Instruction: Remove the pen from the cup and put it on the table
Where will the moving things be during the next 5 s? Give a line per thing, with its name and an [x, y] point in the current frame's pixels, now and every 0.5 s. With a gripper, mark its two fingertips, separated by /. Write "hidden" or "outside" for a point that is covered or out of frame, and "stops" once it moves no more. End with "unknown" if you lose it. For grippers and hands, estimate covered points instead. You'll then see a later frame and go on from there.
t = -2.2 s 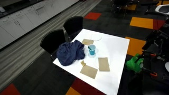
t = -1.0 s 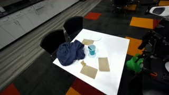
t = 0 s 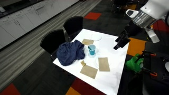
gripper: [116, 41]/[115, 48] [108, 39]/[105, 45] [102, 39]/[99, 45] [98, 41]/[95, 46] [96, 42]/[93, 46] [94, 43]/[92, 47] [93, 43]/[92, 47] [93, 44]/[91, 47] [93, 45]/[92, 48] [92, 46]/[91, 49] [92, 47]/[91, 49]

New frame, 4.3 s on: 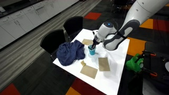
green pen: [91, 50] [91, 50] [91, 50] [91, 50] [91, 49] [91, 46] [92, 44] [94, 44] [98, 47] [105, 53] [110, 59]
gripper: [93, 46]/[91, 49] [92, 46]/[91, 49] [91, 47]/[90, 49] [91, 48]/[90, 49] [91, 48]/[90, 49] [90, 44]/[90, 45] [91, 40]/[90, 41] [92, 37]/[92, 38] [96, 45]/[96, 46] [104, 50]/[104, 51] [109, 57]/[109, 58]

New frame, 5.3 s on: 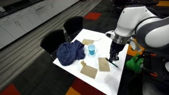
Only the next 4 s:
green pen: [112, 63] [114, 69] [112, 73] [109, 75] [108, 77] [107, 77] [107, 74] stops
gripper: [110, 60]/[110, 61] [112, 66]/[112, 68] [110, 71]/[110, 72] [107, 73]/[107, 74] [106, 75]/[107, 76] [106, 74]/[106, 78] [104, 71]/[105, 79] [100, 64]/[101, 73] [101, 57]/[101, 66]

